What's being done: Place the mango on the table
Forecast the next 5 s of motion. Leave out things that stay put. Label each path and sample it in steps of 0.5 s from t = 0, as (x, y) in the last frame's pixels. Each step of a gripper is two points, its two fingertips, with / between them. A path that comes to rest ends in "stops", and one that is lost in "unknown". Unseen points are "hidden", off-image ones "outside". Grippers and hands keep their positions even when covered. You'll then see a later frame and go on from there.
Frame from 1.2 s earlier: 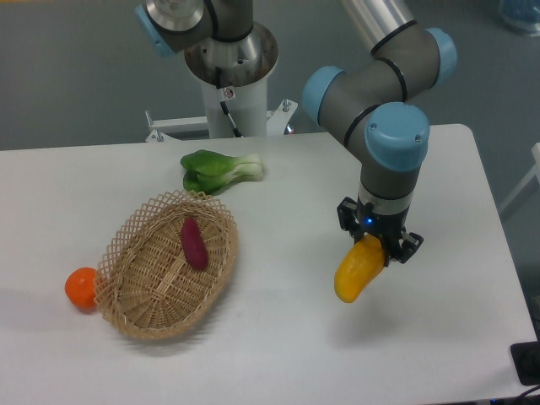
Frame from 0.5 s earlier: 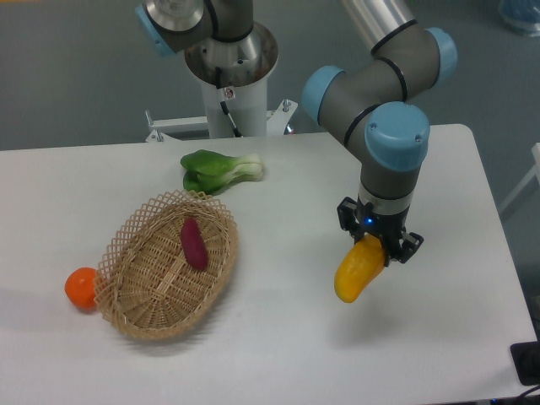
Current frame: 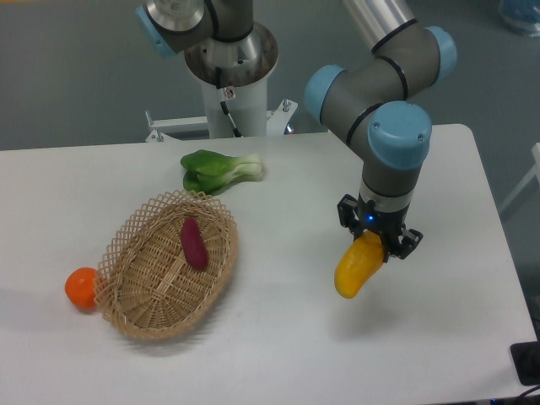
yellow mango: (359, 262) (348, 252) (337, 240) (319, 221) (300, 203) stops
gripper: (382, 258)/(364, 248) (367, 247)/(351, 237) (359, 236)/(345, 225) (337, 210)/(326, 198) (321, 200)/(307, 184) (332, 209)/(306, 178) (371, 233)/(338, 203) (394, 251)/(358, 221) (404, 260)/(367, 228) (418, 272)/(377, 241) (414, 276)/(373, 245)

